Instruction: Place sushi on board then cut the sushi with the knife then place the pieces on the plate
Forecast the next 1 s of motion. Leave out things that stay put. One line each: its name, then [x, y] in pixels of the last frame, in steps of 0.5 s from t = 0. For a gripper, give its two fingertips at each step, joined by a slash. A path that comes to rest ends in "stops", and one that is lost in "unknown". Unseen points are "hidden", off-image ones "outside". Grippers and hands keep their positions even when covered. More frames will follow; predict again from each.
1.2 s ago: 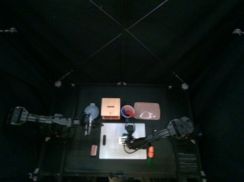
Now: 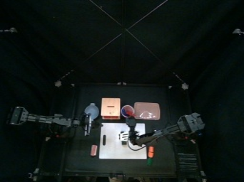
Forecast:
white toy knife: [125, 136] [133, 124] [133, 114]
right gripper: [123, 137]/[123, 135] [134, 124]/[132, 122] [134, 114]/[132, 113]

